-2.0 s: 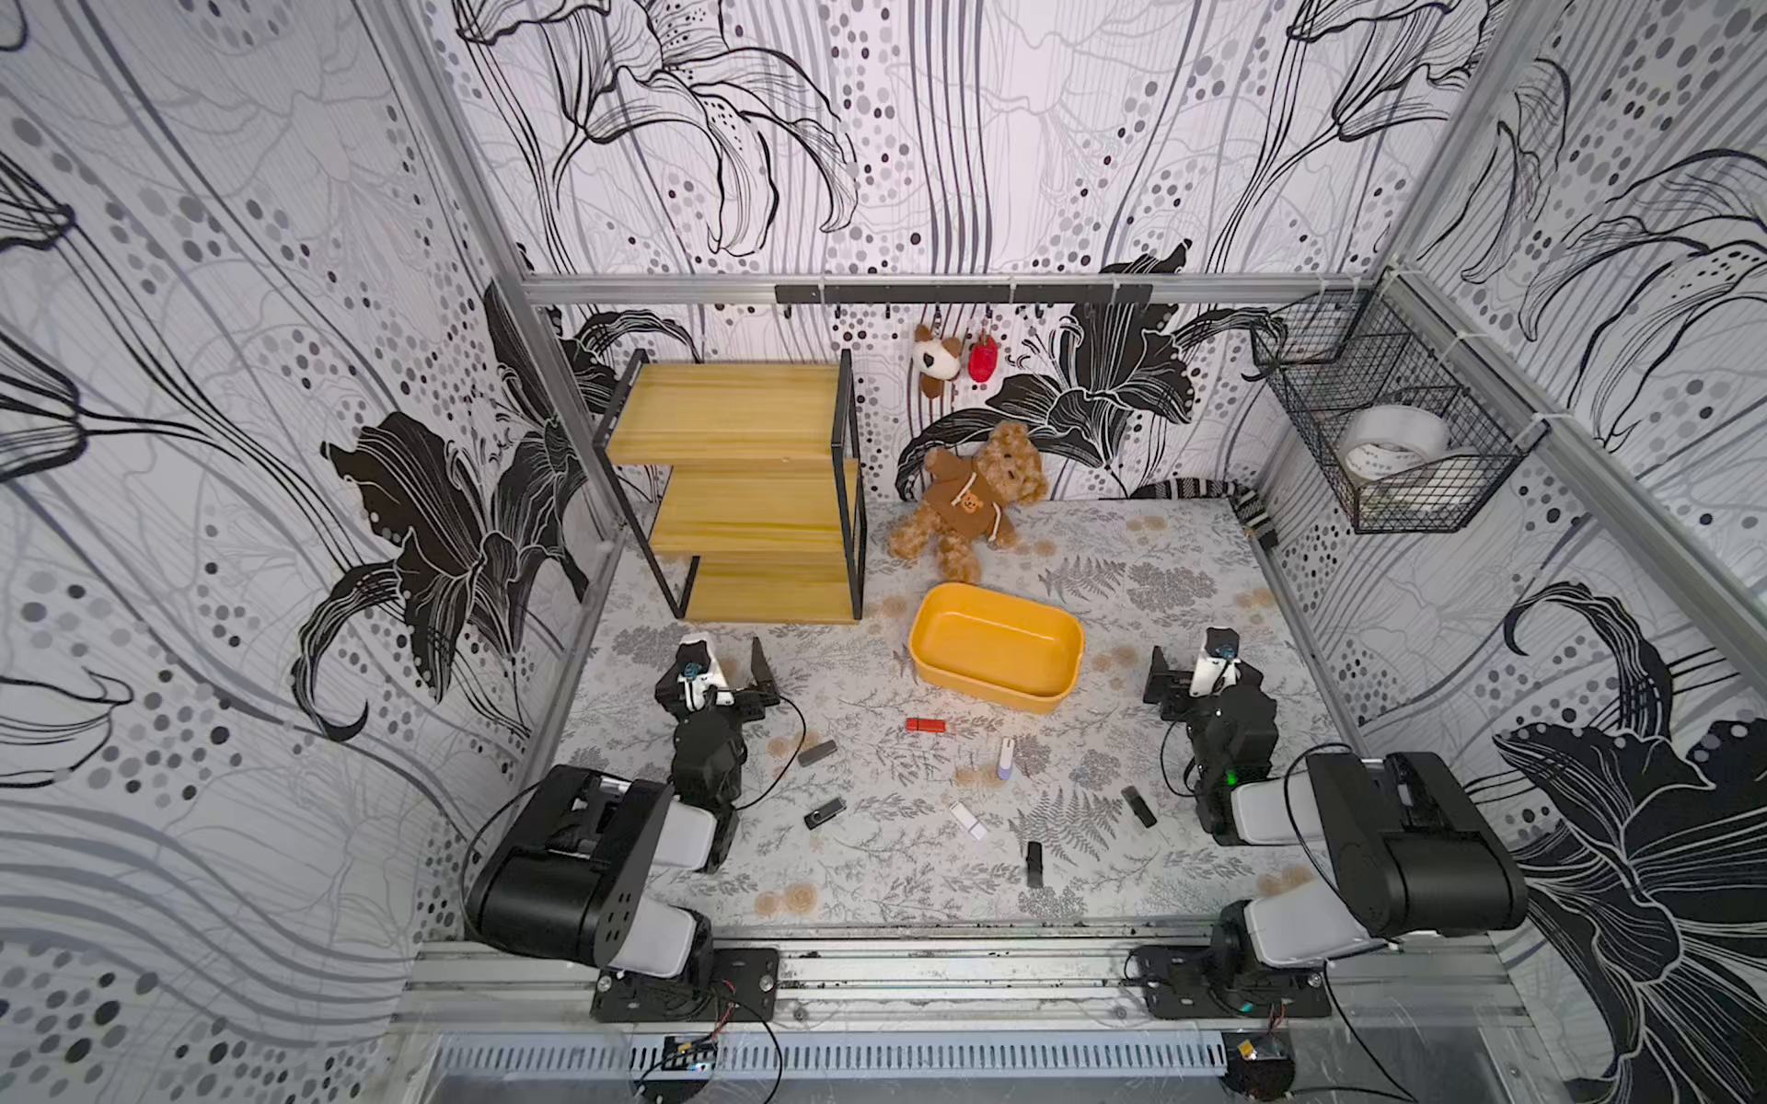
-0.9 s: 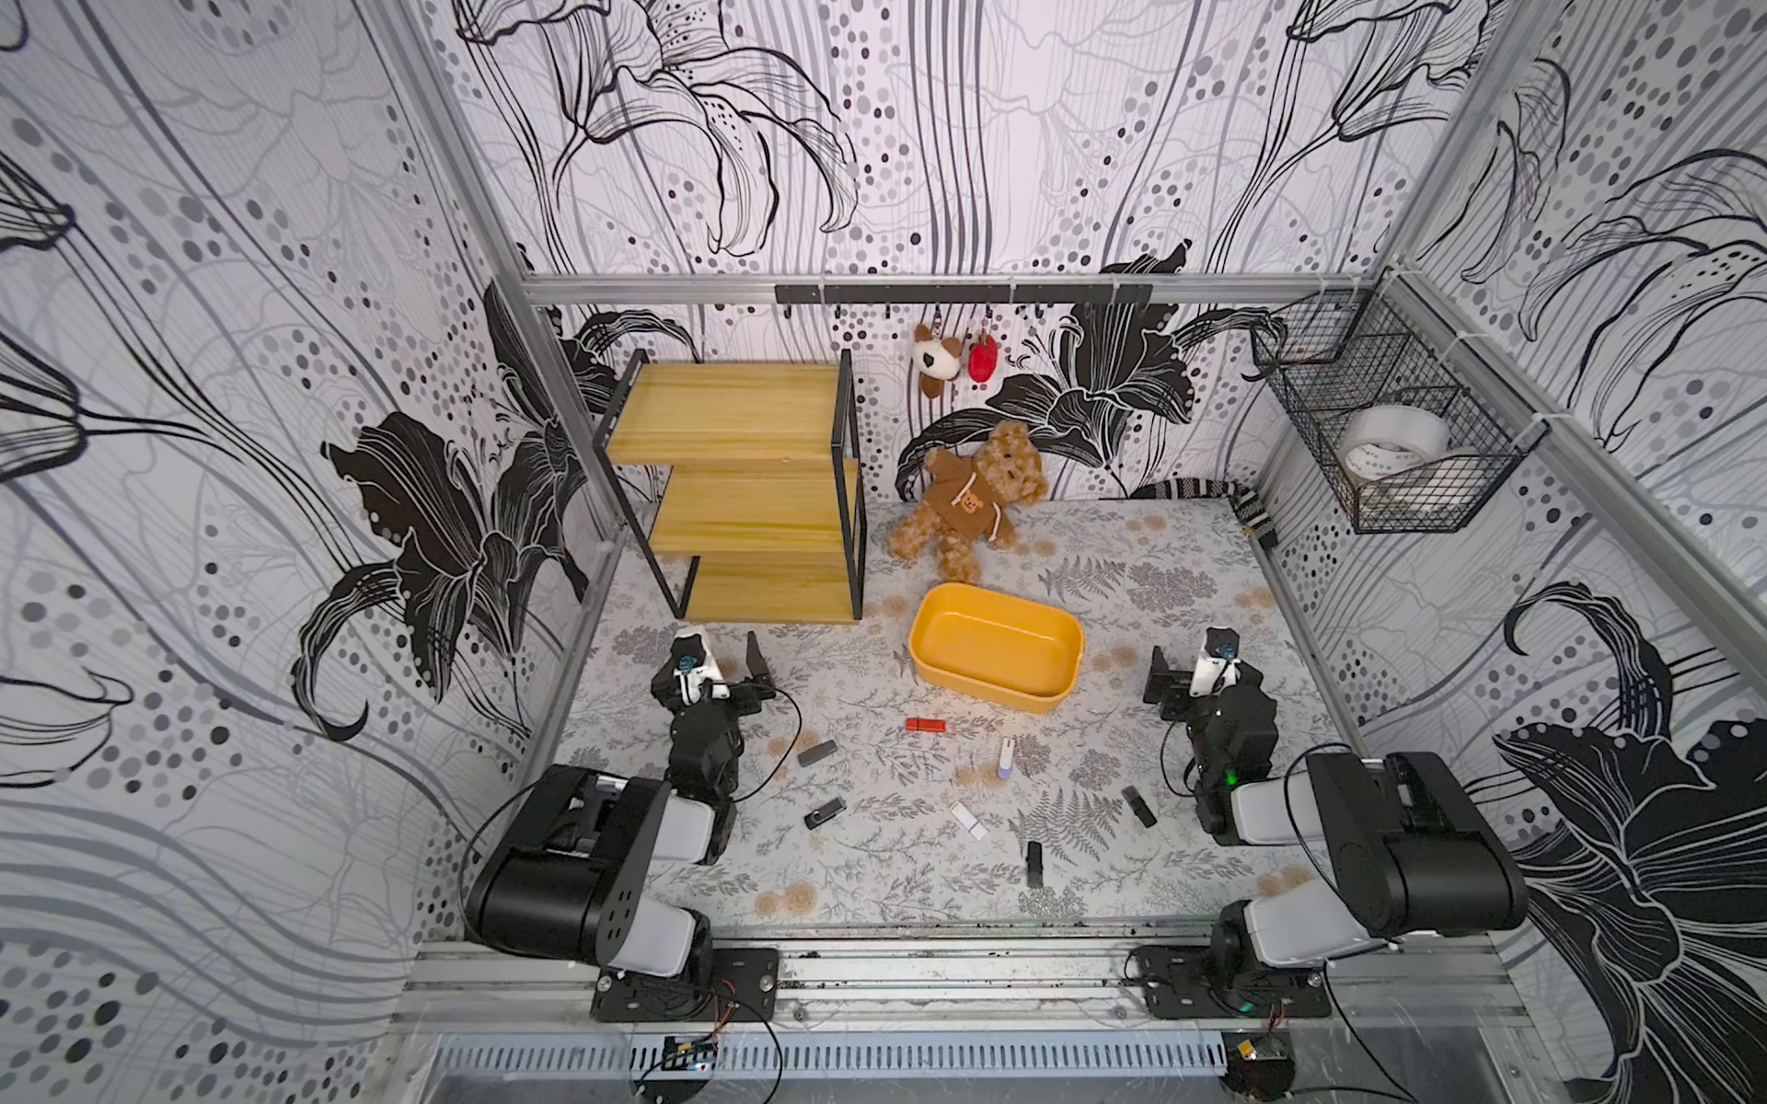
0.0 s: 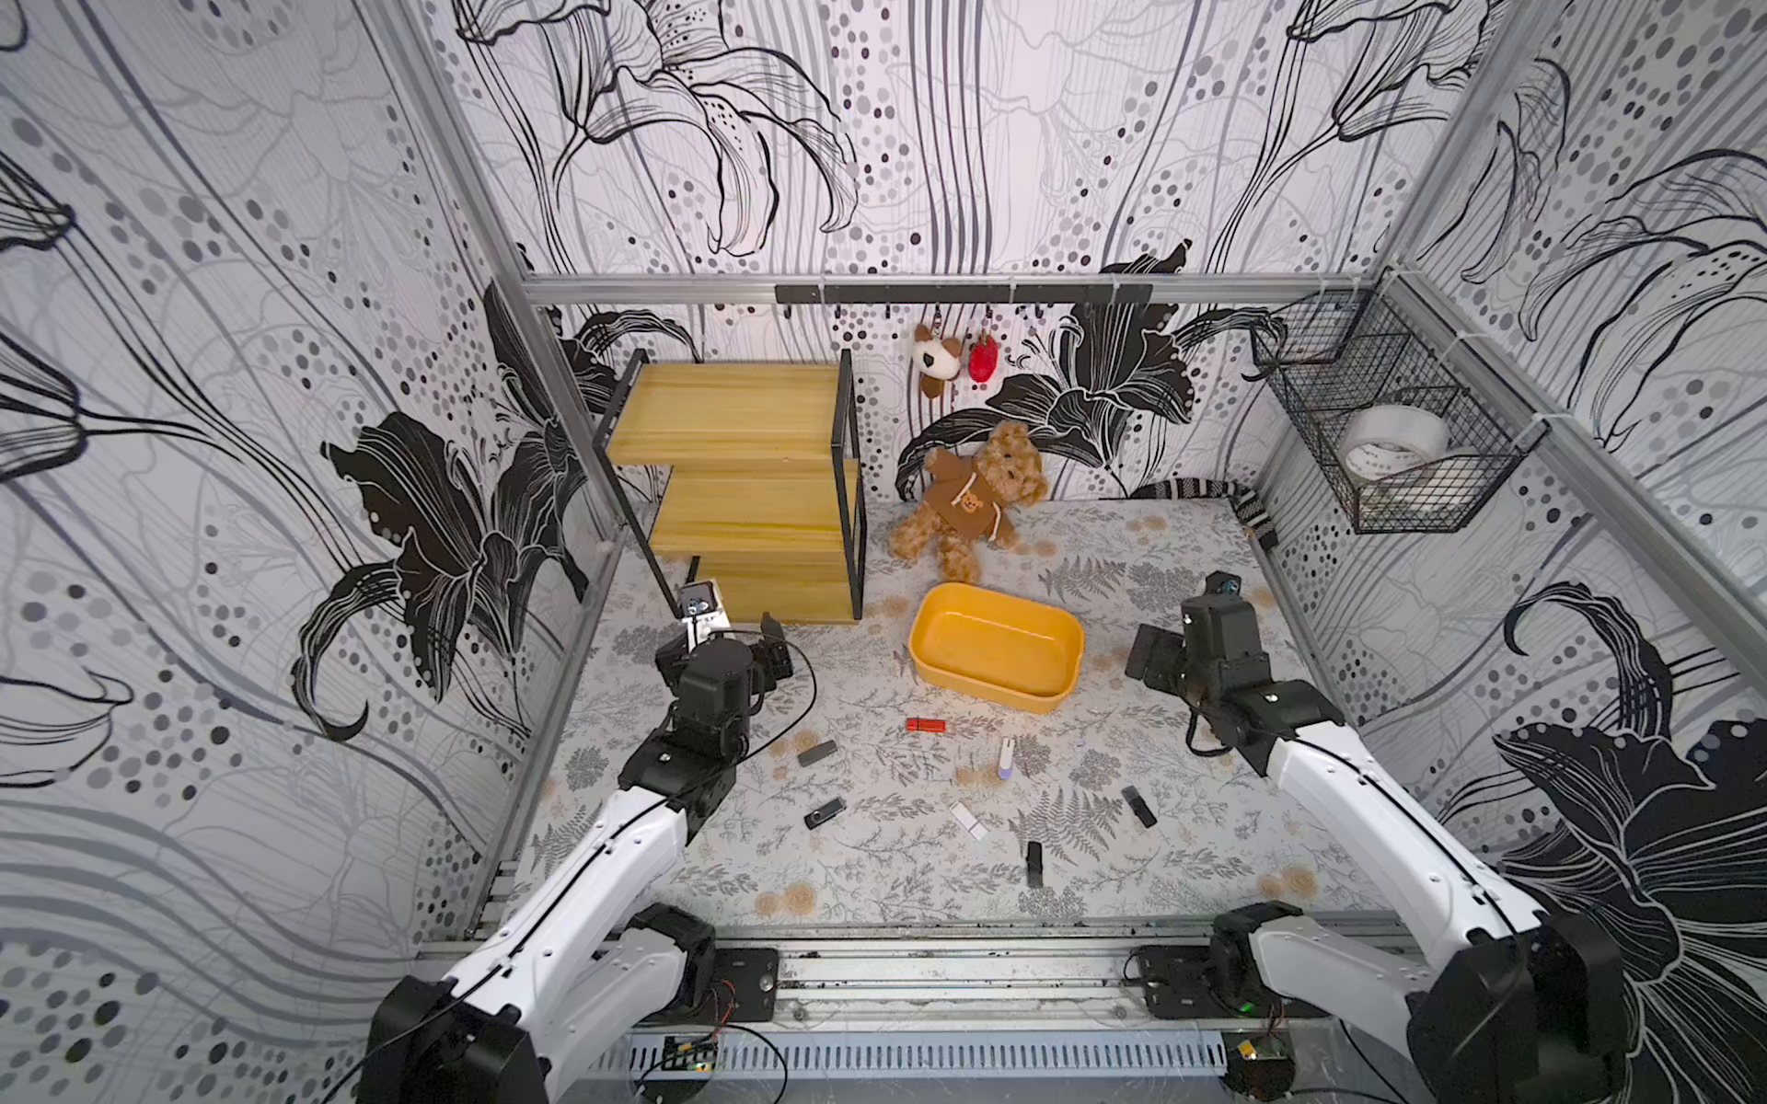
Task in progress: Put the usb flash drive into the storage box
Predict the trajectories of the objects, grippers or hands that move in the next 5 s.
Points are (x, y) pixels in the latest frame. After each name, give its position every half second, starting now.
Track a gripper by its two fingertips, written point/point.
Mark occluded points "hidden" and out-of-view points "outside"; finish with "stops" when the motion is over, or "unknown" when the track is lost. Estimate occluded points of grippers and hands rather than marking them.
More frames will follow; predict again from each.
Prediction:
black usb flash drive: (1138, 806) (1138, 806) (1138, 806) (1138, 806) hidden hidden hidden hidden hidden hidden (1035, 660)
robot's left gripper: (695, 633)/(770, 618) (710, 664)/(782, 651) (714, 670)/(786, 656) (715, 674)/(787, 662) (716, 676)/(788, 663) (716, 677)/(788, 664) (717, 678)/(789, 666) (720, 678)/(791, 666) (729, 691)/(799, 682) (768, 702)/(835, 699) (778, 704)/(845, 707)
robot's right gripper: (1140, 636)/(1208, 655) (1111, 758)/(1174, 786) (1100, 781)/(1162, 806) (1099, 789)/(1151, 809) (1099, 791)/(1147, 809) (1105, 791)/(1151, 807) (1093, 803)/(1134, 811) (1101, 802)/(1130, 805) (1110, 802)/(1123, 804) (1090, 730)/(1104, 732) (1032, 641)/(1045, 642)

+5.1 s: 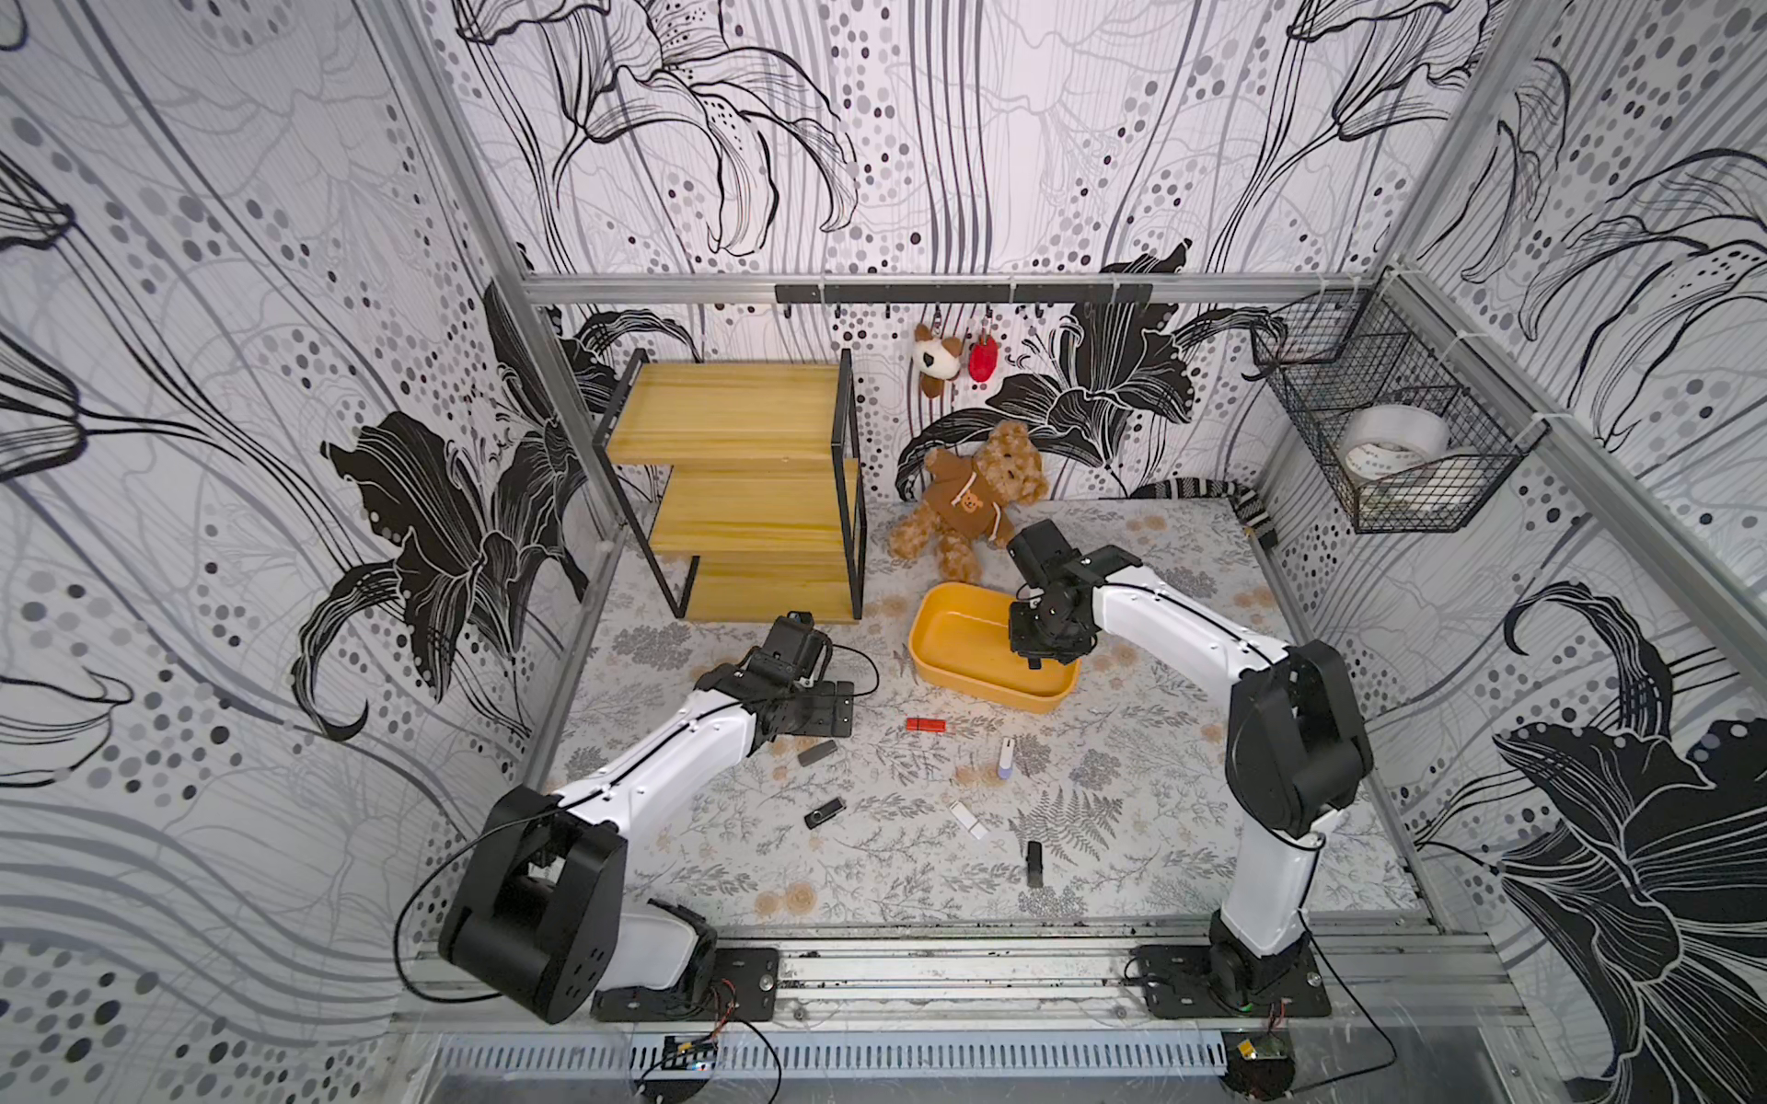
robot's left gripper: (780, 706)/(846, 711) (787, 697)/(848, 720) (790, 702)/(850, 729) (792, 720)/(847, 750) (790, 730)/(834, 756) (804, 742)/(830, 756) (811, 749)/(835, 760) stops
robot's right gripper: (1026, 643)/(1038, 643) (1023, 646)/(1035, 647) (1022, 649)/(1034, 650) (1010, 646)/(1044, 649) (1012, 622)/(1048, 625) (1017, 607)/(1055, 610) (1025, 594)/(1064, 596) (1031, 598)/(1071, 600) (1037, 621)/(1079, 622) (978, 822)/(1031, 818) (1004, 861)/(1059, 863)

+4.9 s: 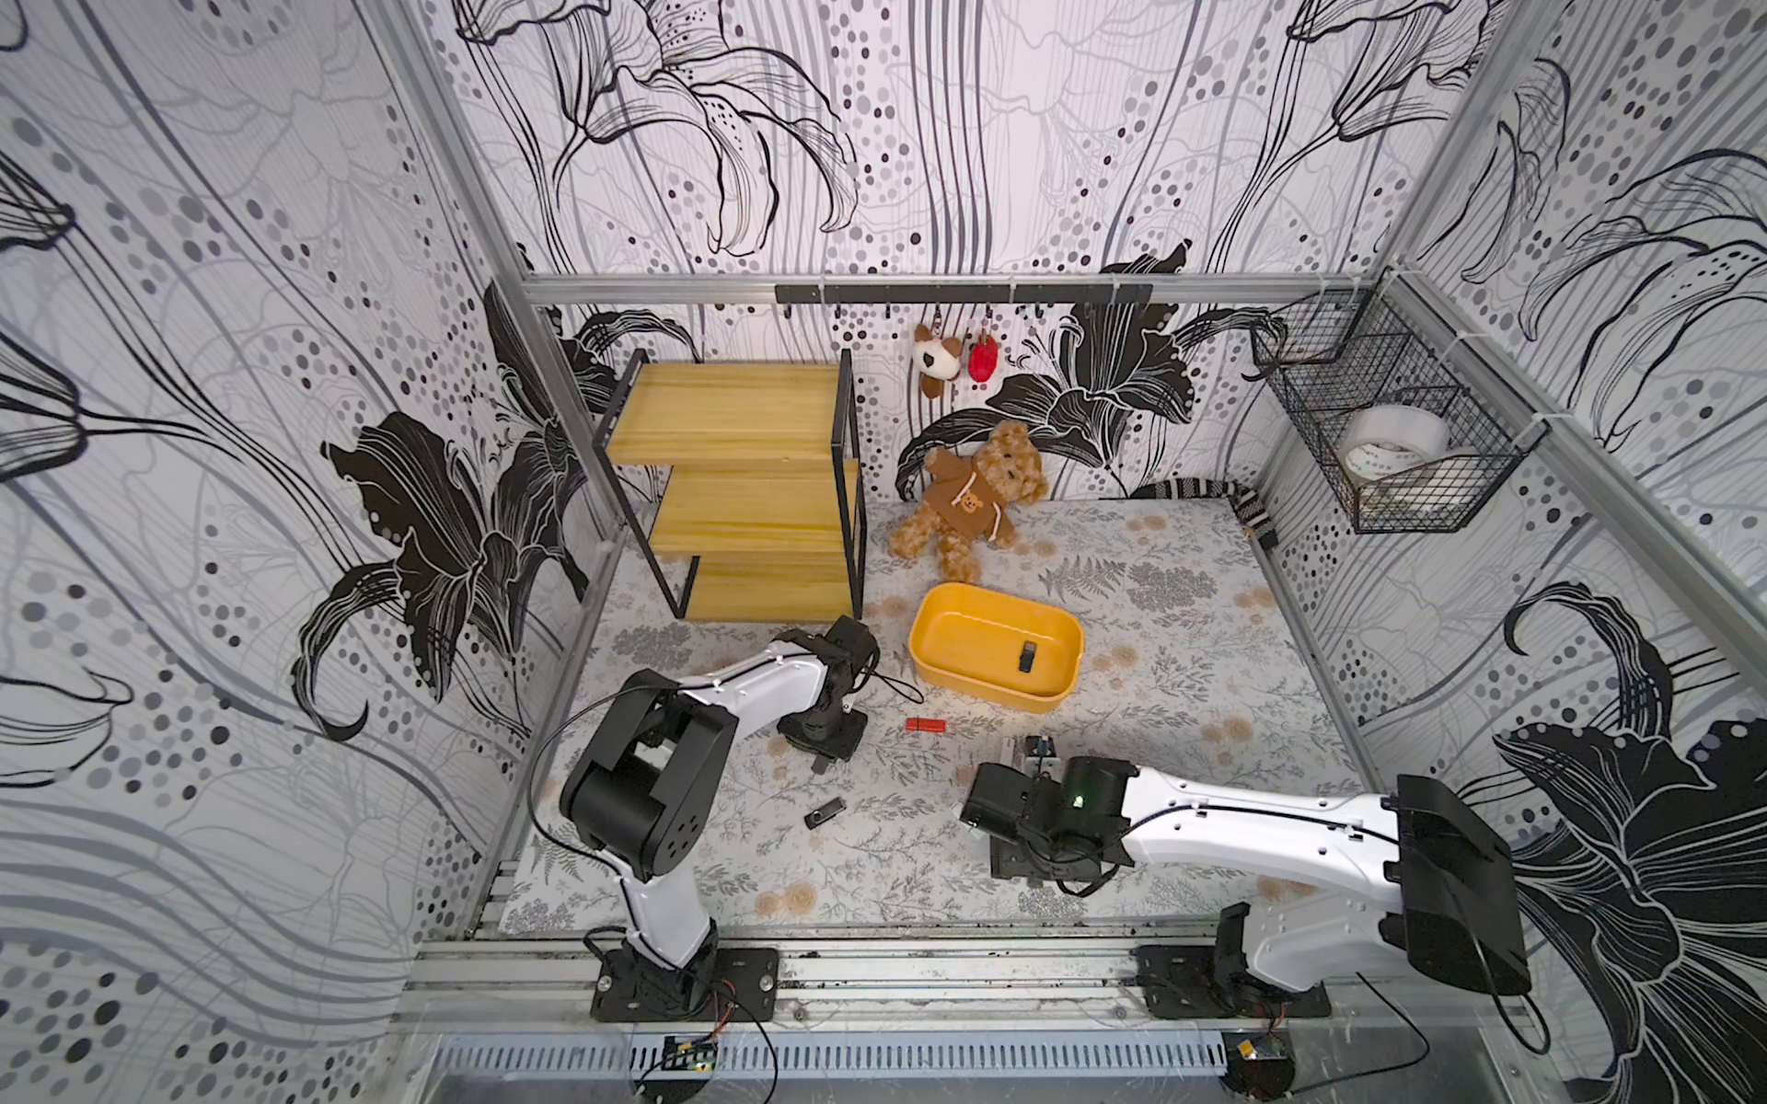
black usb flash drive: (1033, 864) (1033, 864) hidden hidden hidden hidden hidden hidden (1010, 643) stops
grey usb flash drive: (823, 759) (834, 731) (834, 715) (834, 715) (834, 715) hidden hidden hidden hidden hidden hidden
robot's left gripper: (821, 748)/(833, 753) (831, 723)/(842, 727) (830, 703)/(841, 707) (829, 704)/(840, 708) (828, 699)/(840, 703) (840, 659)/(852, 662) (854, 611)/(866, 613) (862, 592)/(874, 594) (901, 605)/(914, 608) (912, 596)/(924, 598) (960, 623)/(972, 626)
robot's right gripper: (998, 854)/(1054, 855) (1012, 860)/(1060, 865) (1010, 866)/(1044, 868) (1022, 869)/(1045, 870) (1027, 865)/(1041, 865) (1023, 695)/(1036, 697) (1018, 638)/(1030, 639) (1004, 633)/(1015, 633) (1004, 640)/(1015, 641) (1001, 626)/(1029, 628) (1085, 592)/(1123, 600)

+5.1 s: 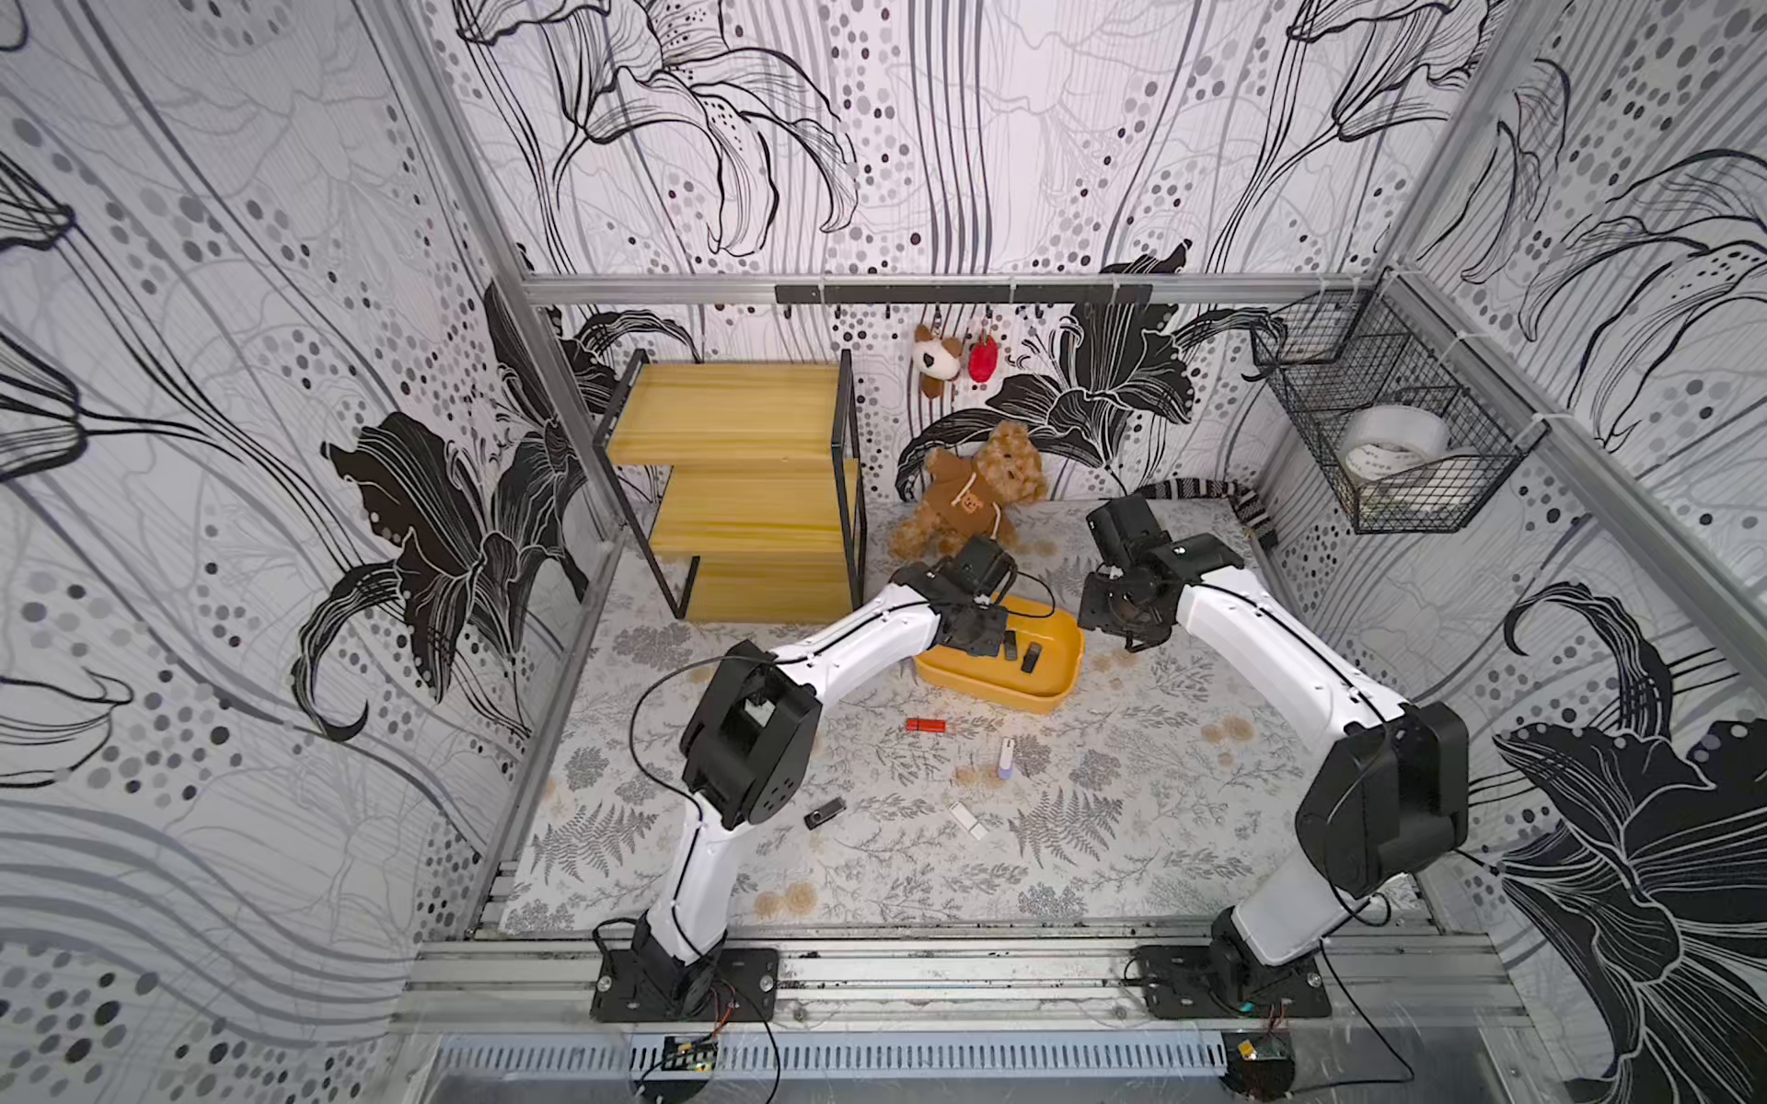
robot's left gripper: (966, 626)/(977, 629) (980, 635)/(991, 637) (990, 628)/(1001, 630) (982, 633)/(993, 636) (971, 633)/(996, 639) (951, 585)/(991, 592) (835, 707)/(896, 716) (800, 783)/(860, 788) (814, 799)/(863, 804) (803, 814)/(854, 821) (819, 815)/(854, 820)
robot's right gripper: (1091, 609)/(1129, 617) (1109, 619)/(1151, 629) (1115, 630)/(1159, 640) (1115, 637)/(1160, 647) (1115, 639)/(1160, 649) (1121, 659)/(1166, 670) (1057, 715)/(1100, 720) (1040, 722)/(1082, 726) stops

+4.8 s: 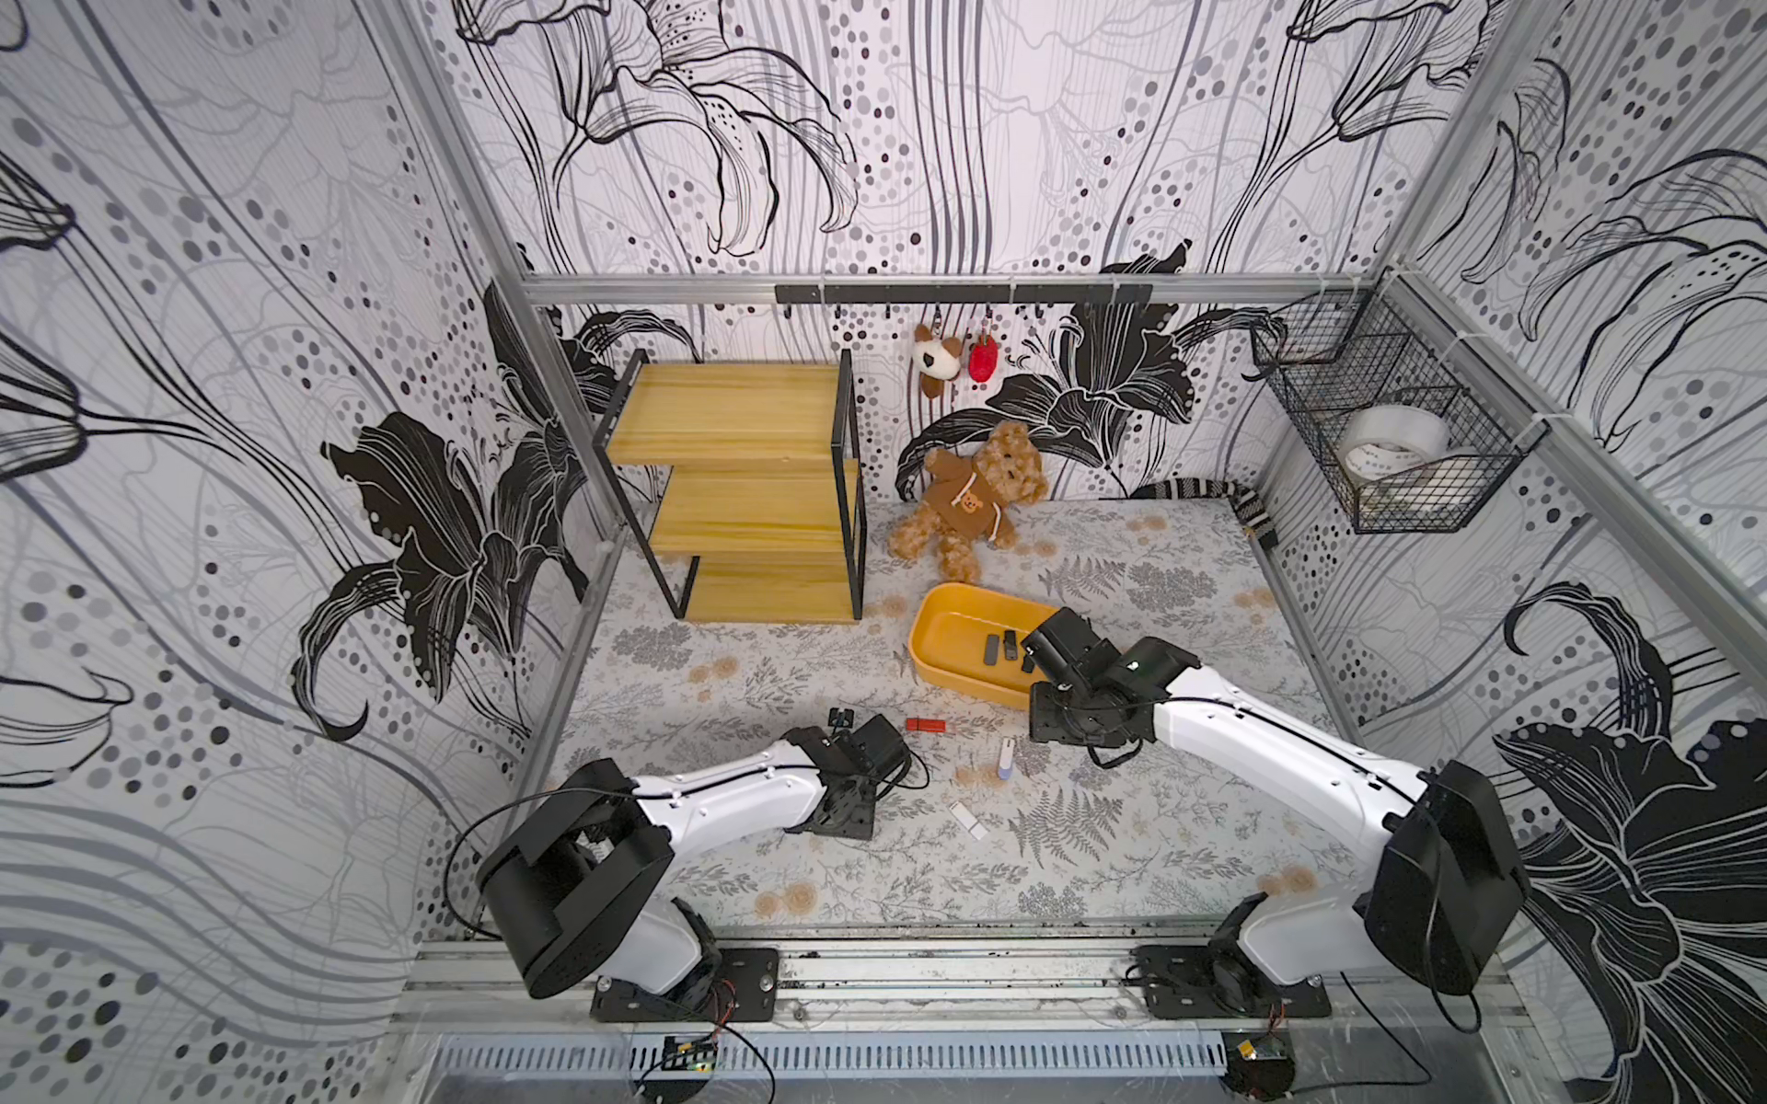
robot's left gripper: (811, 814)/(855, 821) (819, 814)/(861, 819) (844, 803)/(868, 809) (853, 805)/(865, 807) (847, 801)/(860, 804) (843, 795)/(855, 797) (839, 773)/(852, 775) (859, 706)/(872, 707) (943, 619)/(955, 622) (968, 628)/(979, 631) (958, 641)/(968, 644)
robot's right gripper: (1034, 719)/(1076, 722) (1030, 724)/(1072, 727) (1025, 727)/(1067, 730) (1000, 746)/(1040, 745) (985, 757)/(1024, 755) (983, 760)/(1018, 758) (993, 760)/(1004, 759) (995, 747)/(1007, 746) (1045, 671)/(1058, 673) (1081, 674)/(1094, 677) (1079, 680)/(1091, 683)

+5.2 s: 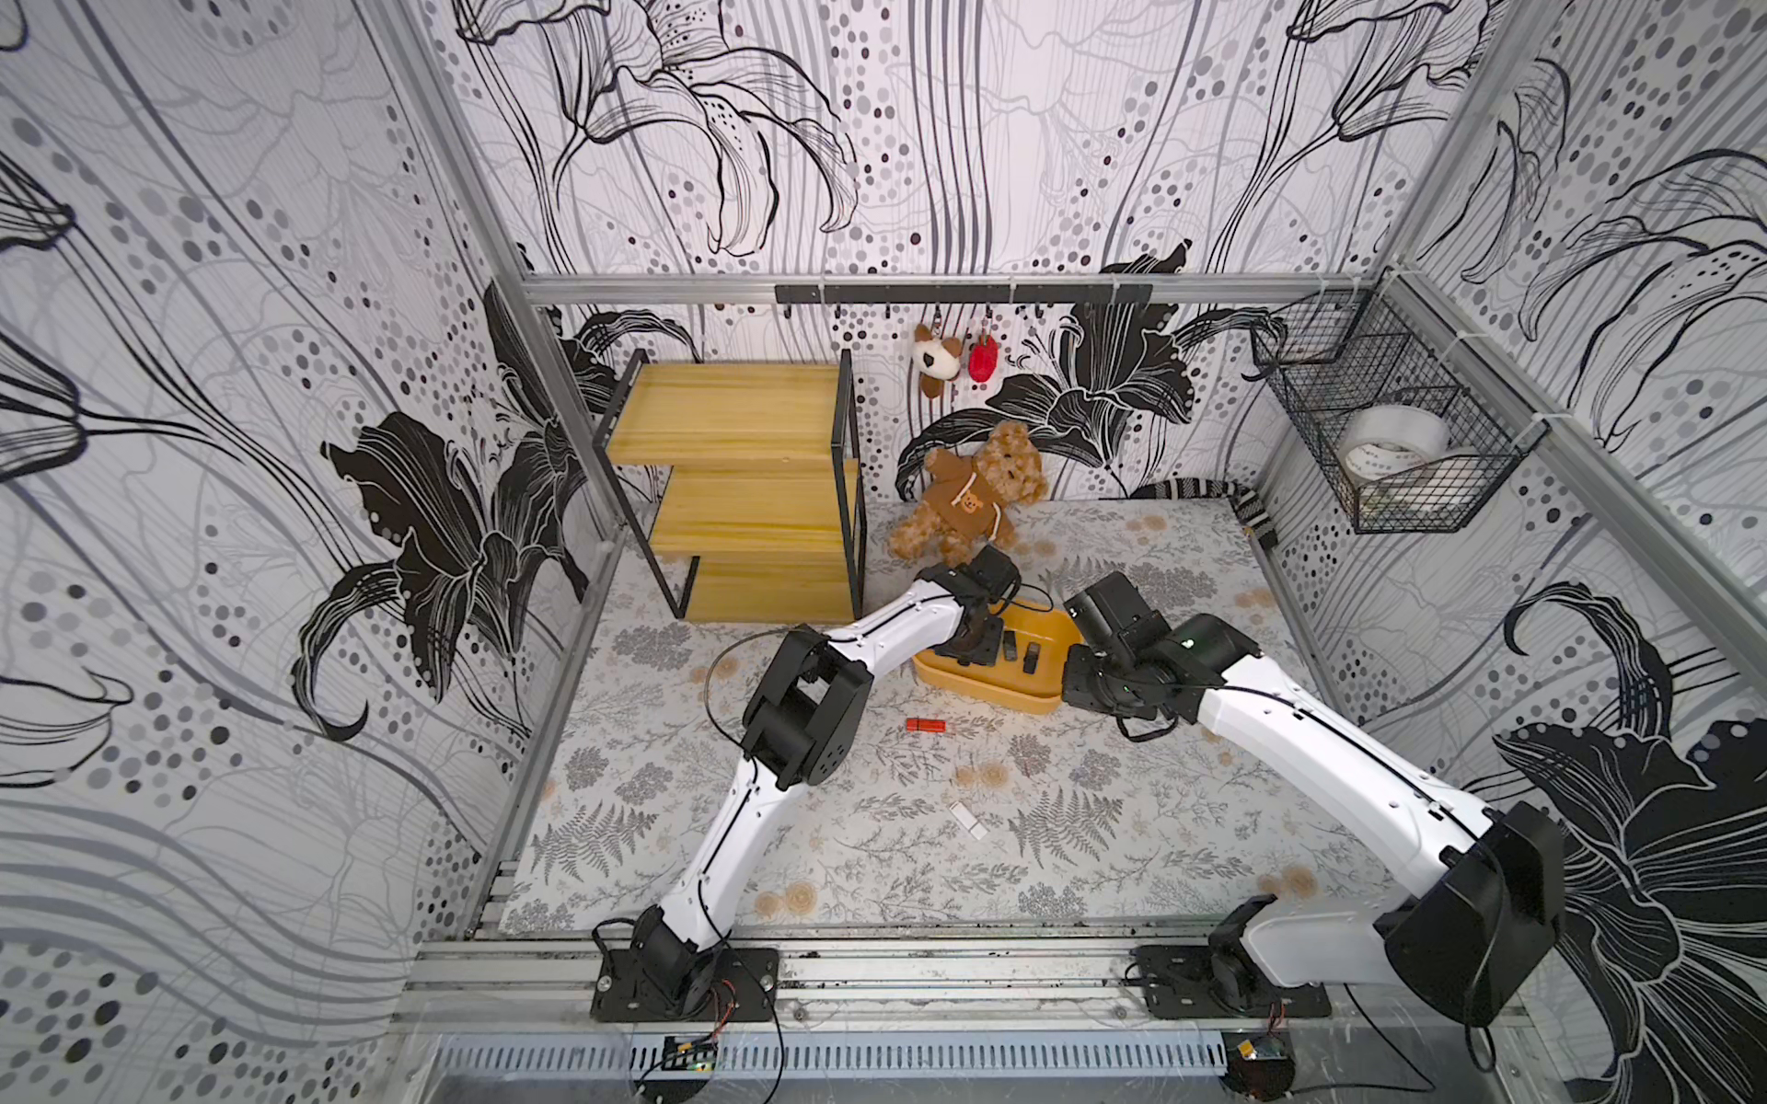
robot's left gripper: (952, 642)/(972, 647) (945, 603)/(984, 607) (879, 575)/(927, 574) (839, 660)/(889, 658) (836, 675)/(887, 673) (835, 682)/(886, 679) (834, 693)/(885, 691) (815, 703)/(868, 699) (810, 707)/(864, 702) stops
robot's right gripper: (1077, 683)/(1089, 686) (1076, 681)/(1088, 684) (1029, 662)/(1041, 664) (963, 624)/(973, 625) (945, 632)/(955, 632) (945, 638)/(956, 638) (942, 634)/(969, 634) (925, 659)/(962, 652) (958, 814)/(997, 800) (954, 833)/(985, 817) (948, 829)/(974, 815)

